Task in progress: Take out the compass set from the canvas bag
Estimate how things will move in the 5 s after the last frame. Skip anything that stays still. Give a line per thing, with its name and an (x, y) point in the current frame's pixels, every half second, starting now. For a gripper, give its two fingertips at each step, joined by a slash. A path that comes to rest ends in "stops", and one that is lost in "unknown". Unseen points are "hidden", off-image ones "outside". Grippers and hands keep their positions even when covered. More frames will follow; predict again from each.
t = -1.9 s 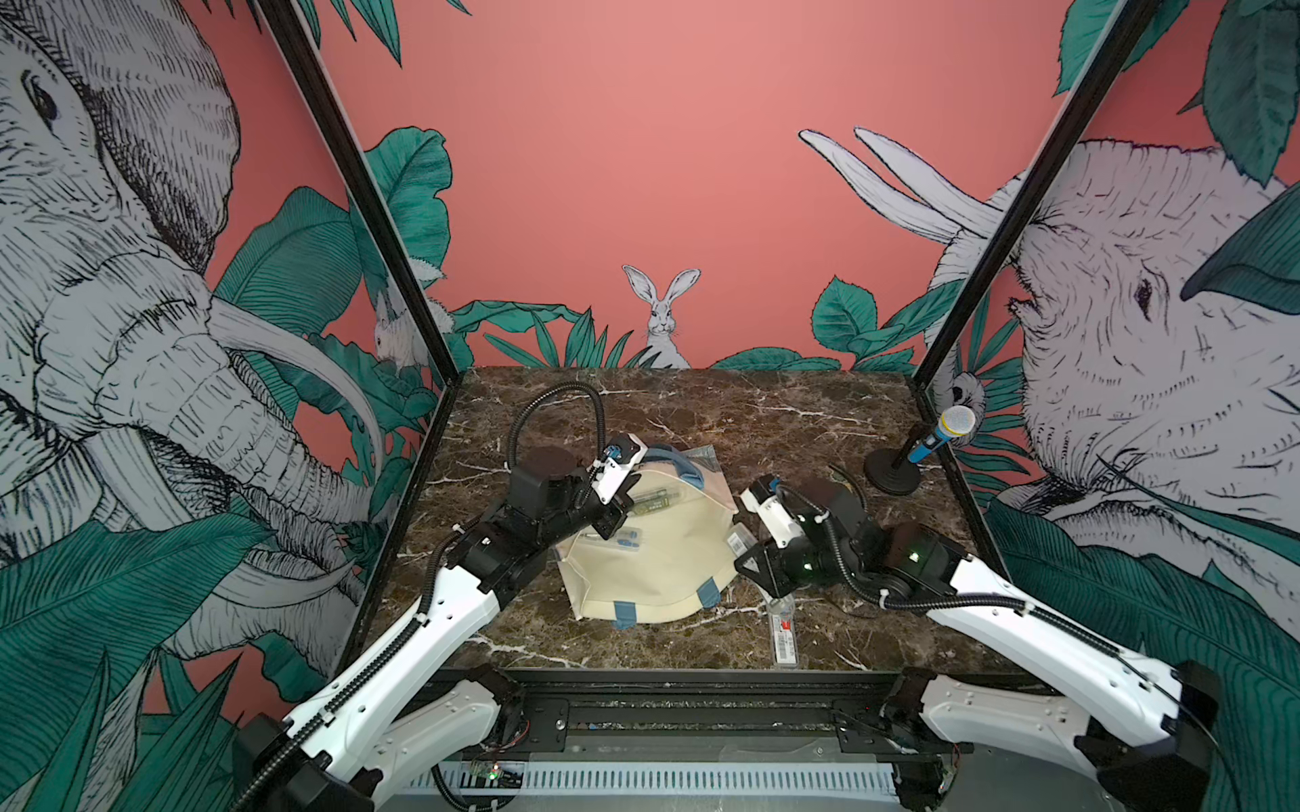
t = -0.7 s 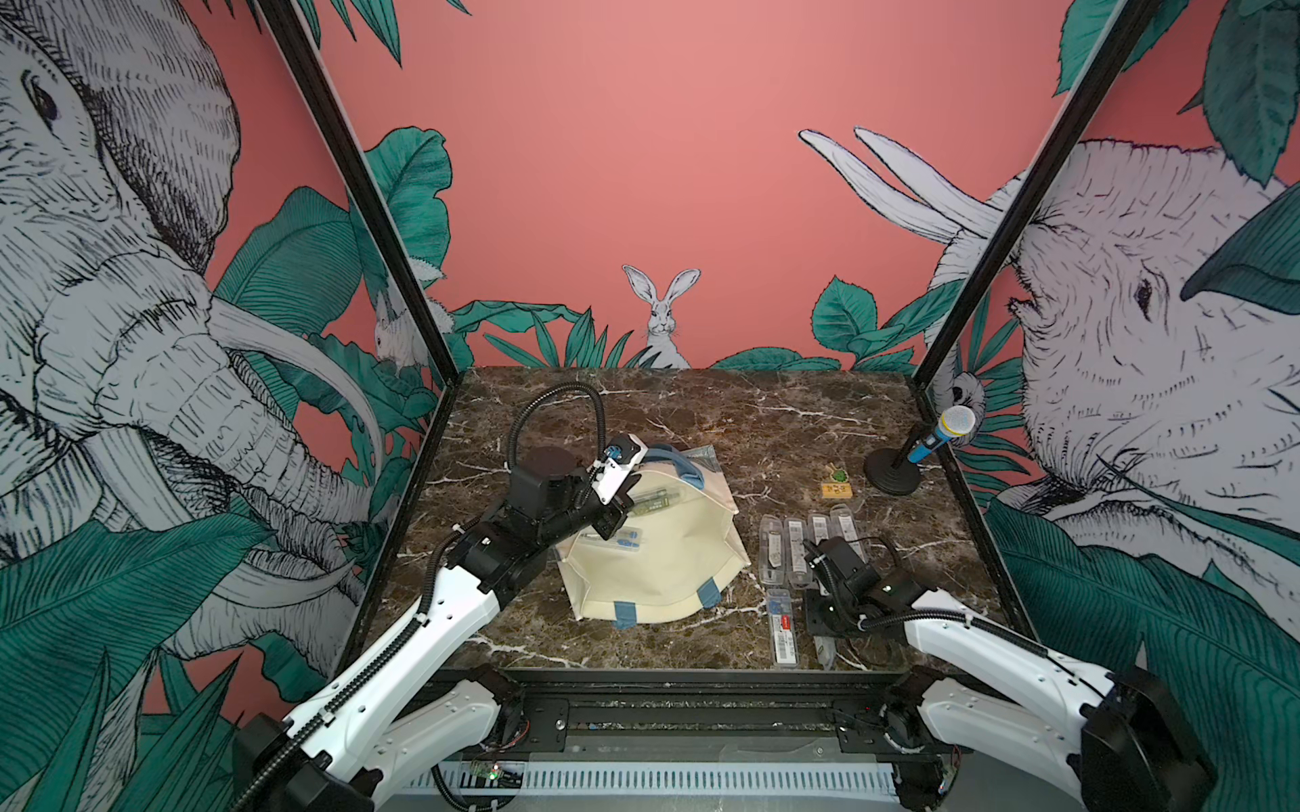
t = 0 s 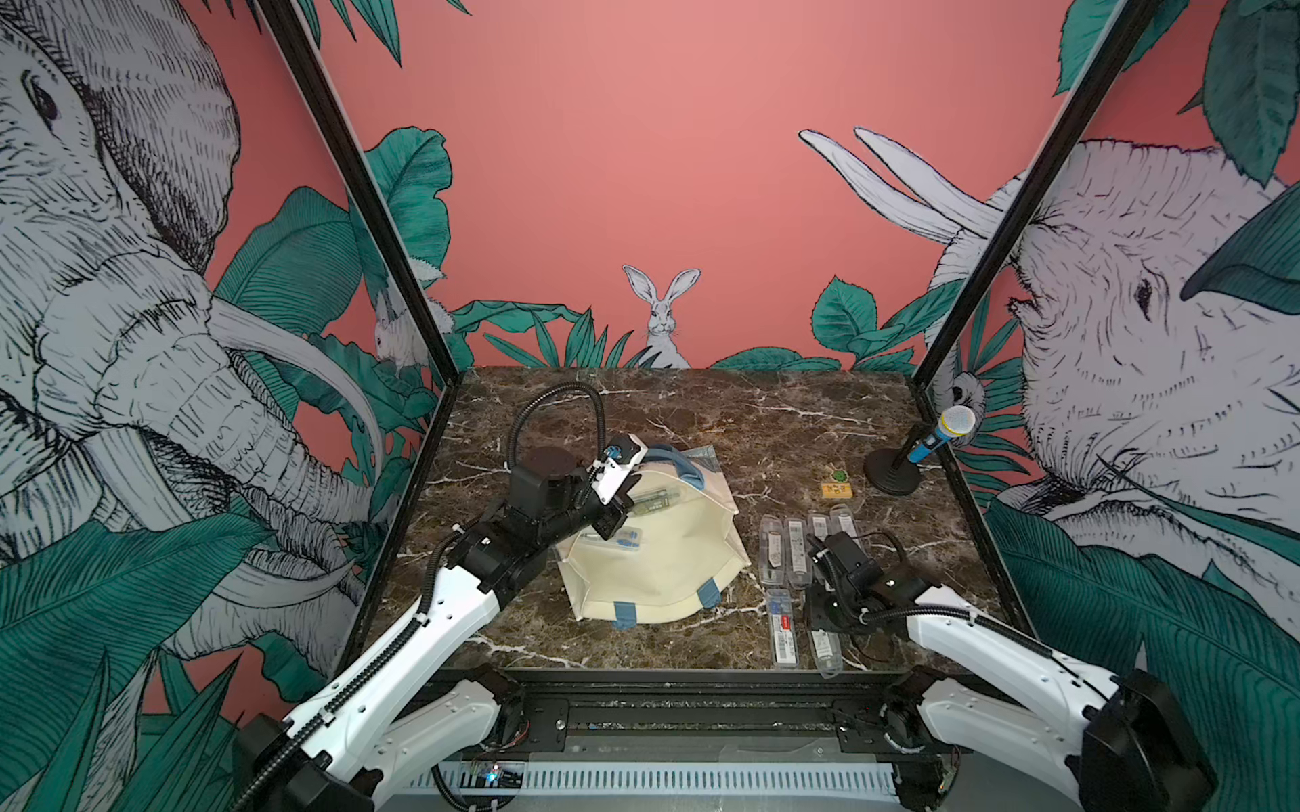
robot's right gripper: (803, 611)/(829, 616) (806, 615)/(838, 623) (804, 617)/(833, 626) (801, 612)/(825, 621) (799, 609)/(831, 621) (762, 575)/(788, 567) (668, 612)/(678, 577) (620, 567)/(629, 542) (610, 555)/(624, 527) (603, 547)/(619, 525) (613, 552)/(627, 539)

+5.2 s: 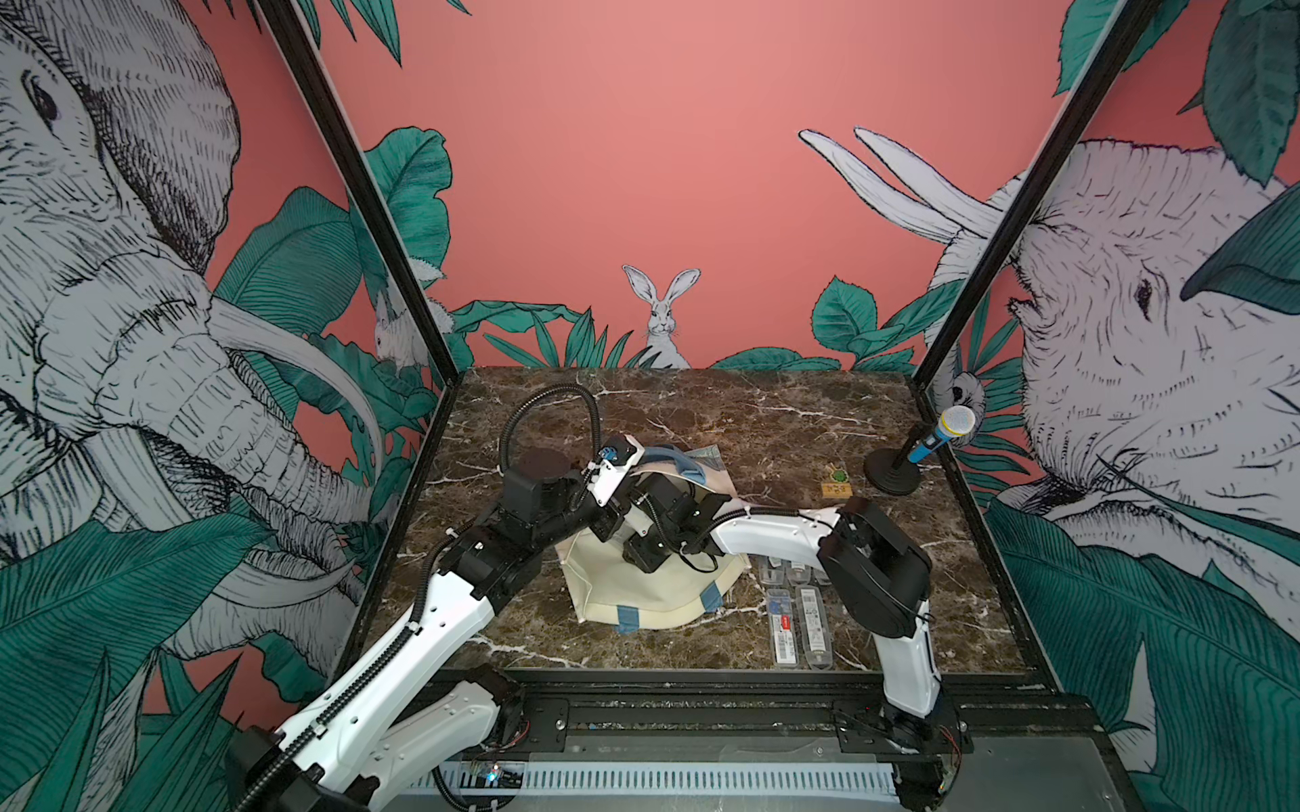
clear compass case with blue end: (632, 526) (645, 533) (671, 560) (761, 594) (831, 622) (842, 630) stops
robot's right gripper: (623, 555)/(637, 543) (642, 559)/(659, 548) (668, 585)/(685, 575) (752, 615)/(772, 610) (828, 637)/(852, 642) (829, 636)/(856, 644) (823, 626)/(854, 637) (811, 607)/(842, 615) (724, 593)/(741, 559) (671, 575)/(666, 540) (648, 556)/(641, 528)

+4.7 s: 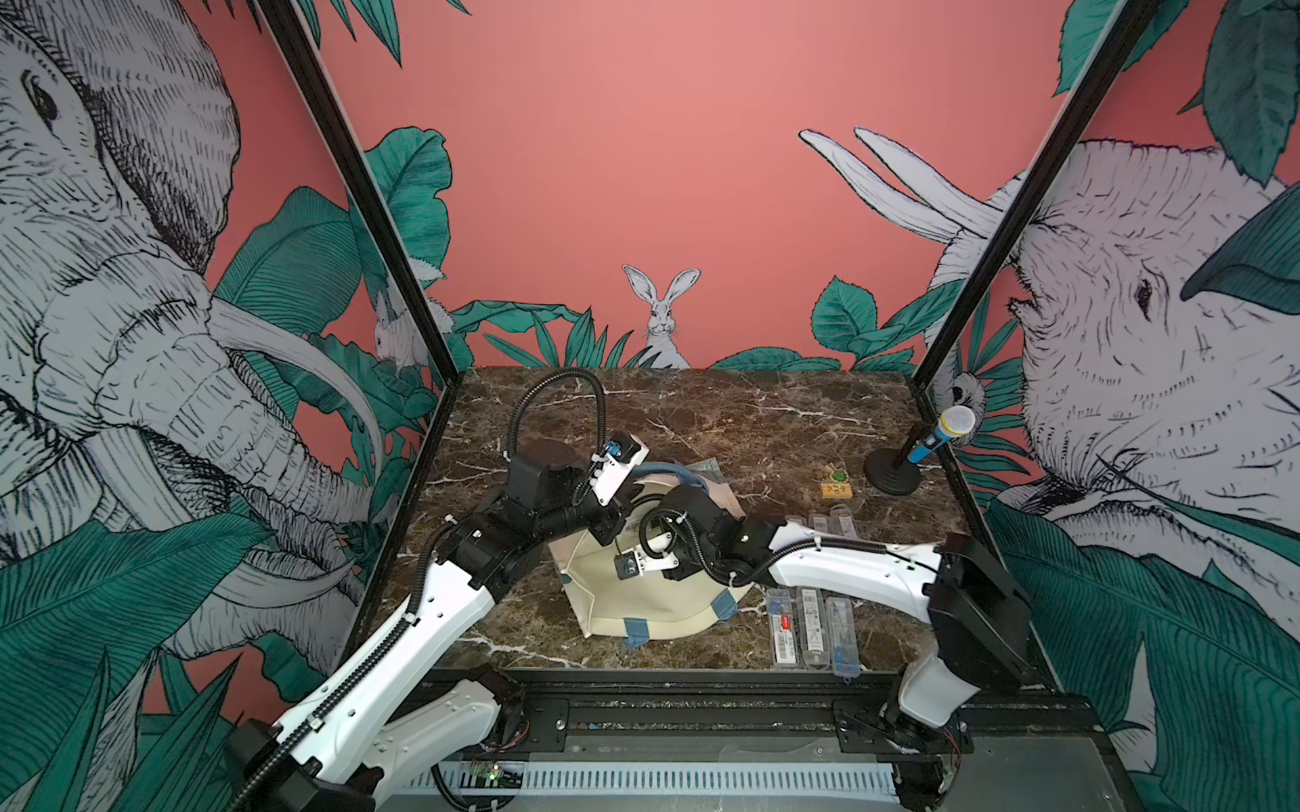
greenish clear compass case: (646, 520) (646, 526) (640, 522) (642, 542) (648, 556) (649, 556) (660, 551) (739, 560) (838, 605) (871, 629) (871, 629)
robot's right gripper: (653, 555)/(647, 524) (647, 551)/(641, 522) (641, 538)/(641, 506) (643, 559)/(644, 535) (646, 571)/(648, 548) (645, 569)/(646, 544) (648, 566)/(649, 537) (716, 561)/(733, 542) (844, 597)/(871, 604) (871, 607)/(896, 621) (858, 601)/(889, 620)

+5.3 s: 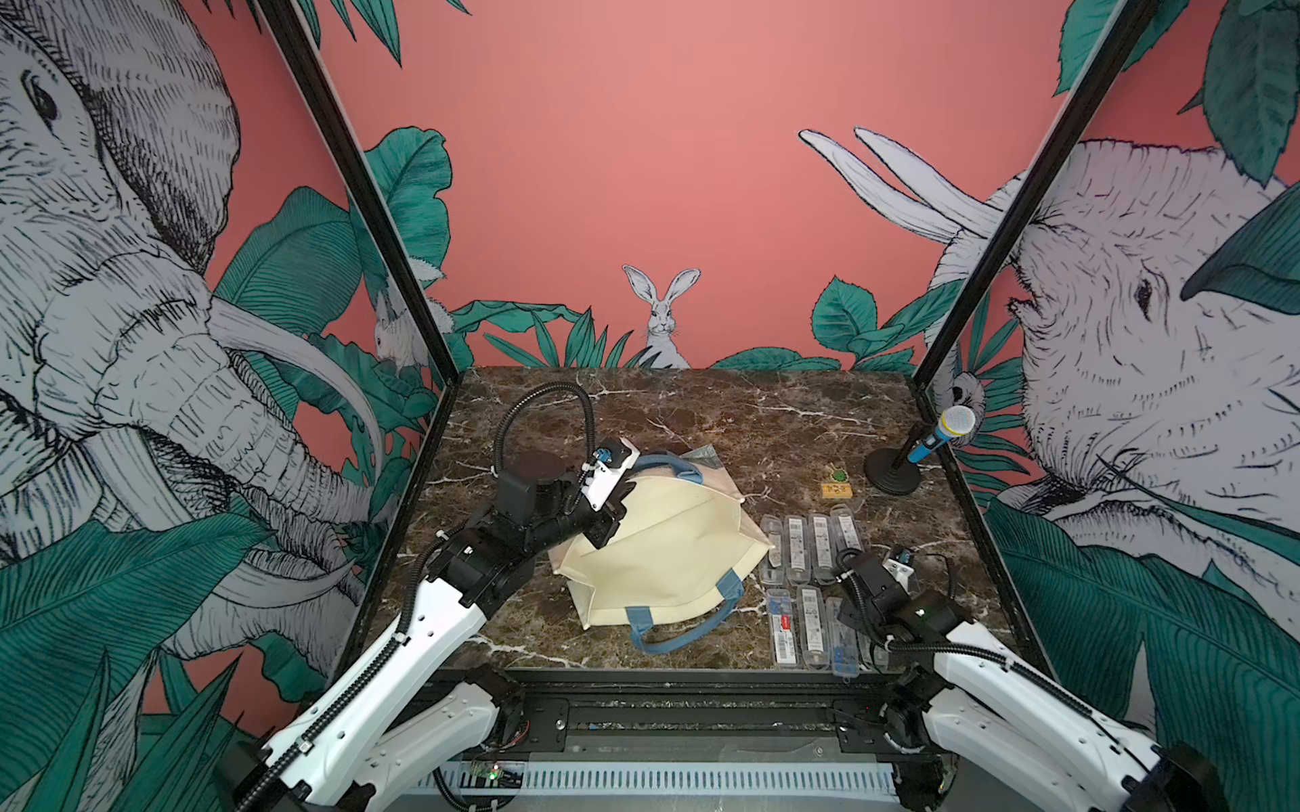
cream canvas bag with blue handles: (658, 540) (652, 537) (644, 531) (641, 525) (640, 519) (661, 499) (671, 489) stops
robot's left gripper: (632, 484)/(633, 485) (625, 475)/(626, 476) (614, 461)/(616, 461) (611, 461)/(613, 461) (604, 463)/(606, 463) (619, 469)/(621, 469) (636, 462)/(638, 462) (623, 461)/(649, 452) (545, 434)/(606, 441) (506, 503)/(556, 511) (510, 486)/(556, 492)
robot's right gripper: (850, 599)/(882, 618) (812, 551)/(835, 564) (722, 545)/(736, 557) (712, 567)/(726, 579) (695, 550)/(695, 550) (705, 460)/(706, 460) (707, 444)/(708, 444) (701, 438)/(716, 444) (773, 433)/(808, 425) (800, 500)/(841, 487) (811, 492)/(855, 482)

